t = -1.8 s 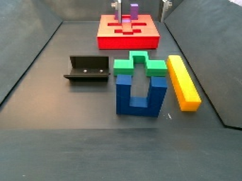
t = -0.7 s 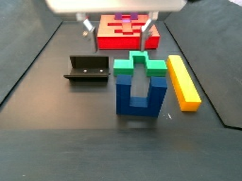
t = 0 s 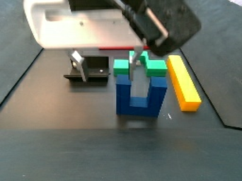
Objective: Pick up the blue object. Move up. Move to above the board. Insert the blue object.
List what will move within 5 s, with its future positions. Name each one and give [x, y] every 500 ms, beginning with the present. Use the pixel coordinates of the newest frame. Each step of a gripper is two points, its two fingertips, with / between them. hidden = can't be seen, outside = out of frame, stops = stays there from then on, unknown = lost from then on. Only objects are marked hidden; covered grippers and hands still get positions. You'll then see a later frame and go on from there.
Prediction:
blue U-shaped block: [141, 96] [141, 96] [141, 96] [142, 96] [143, 96] [143, 96] [142, 97] [140, 97] [138, 97] [138, 92] [142, 77]
gripper: [86, 77]/[128, 77] [97, 85]/[135, 87] [99, 88]/[136, 90] [104, 91]/[140, 93] [106, 93]/[141, 96] [106, 93]/[142, 96] [106, 93]/[141, 96] [113, 91]/[129, 93] [112, 93]/[128, 95] [111, 93]/[127, 94] [113, 78]/[130, 80]

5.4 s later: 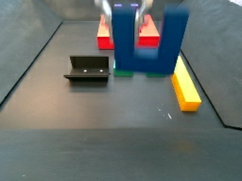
blue U-shaped block: [149, 40] [156, 1] hidden hidden hidden hidden hidden hidden [119, 0] [125, 4] [128, 12]
gripper: [112, 39]/[133, 41] outside outside outside outside outside outside outside outside [109, 1]/[119, 1] [111, 11]/[121, 11]

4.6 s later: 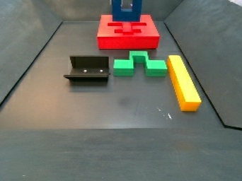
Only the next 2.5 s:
blue U-shaped block: [127, 5] [128, 14] [128, 17] [129, 19] [128, 26] [128, 29]
gripper: [110, 3]/[121, 3] [111, 12]/[121, 12] [112, 16]/[122, 16] [112, 18]/[122, 18] [113, 25]/[123, 25] [113, 28]/[123, 28]

